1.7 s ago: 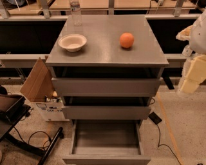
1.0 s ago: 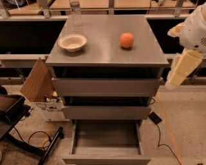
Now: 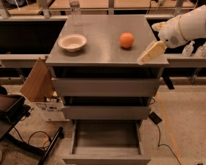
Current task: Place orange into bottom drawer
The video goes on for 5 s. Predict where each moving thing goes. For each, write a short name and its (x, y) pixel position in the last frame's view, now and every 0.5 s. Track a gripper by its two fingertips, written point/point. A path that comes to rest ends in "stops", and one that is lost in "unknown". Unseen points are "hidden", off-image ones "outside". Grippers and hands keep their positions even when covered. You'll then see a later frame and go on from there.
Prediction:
orange: (127, 40) (127, 40) (127, 40) (127, 40) (127, 40) (127, 40) (127, 40) (127, 40) (126, 40) (127, 37) (132, 31)
robot gripper: (139, 62)/(153, 27) (135, 57)/(150, 25) (130, 53)/(147, 27) (126, 50)/(145, 30) (123, 45)/(142, 29) (120, 41)/(139, 27) (119, 43)/(136, 30) (118, 44)/(130, 34) (118, 42)/(126, 35) (119, 40)/(126, 33) (123, 34)/(130, 26)

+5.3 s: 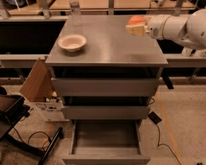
orange: (136, 24) (138, 52) (138, 60) (136, 69) (135, 92) (129, 109) (124, 127) (116, 128) (106, 131) (102, 133) (99, 132)
robot gripper: (127, 28)/(135, 20) (128, 55)/(136, 46) (127, 64)/(136, 54) (126, 73)/(135, 63) (125, 94)/(134, 85) (120, 113)/(128, 103) (115, 131)/(123, 120) (107, 132)/(115, 122) (99, 135)/(106, 127) (95, 136)/(102, 129) (93, 135)/(99, 128)

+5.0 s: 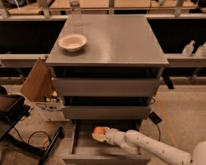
orange: (99, 132) (98, 131) (99, 131) (100, 131) (100, 132) (99, 132) (98, 134) (92, 146) (90, 149) stops
robot gripper: (93, 135)/(99, 128) (92, 133)/(98, 127) (94, 133)/(99, 127) (95, 133)/(100, 127) (94, 133)/(100, 128) (93, 133)/(100, 128) (92, 134)/(101, 128) (91, 137)/(105, 126) (93, 138)/(110, 127) (103, 144)/(119, 129) (116, 153)/(129, 133)

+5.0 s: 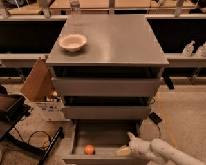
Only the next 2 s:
robot gripper: (116, 153)/(129, 133) (119, 155)/(132, 134) (121, 156)/(132, 132) (128, 161)/(140, 135) (139, 164)/(149, 140)

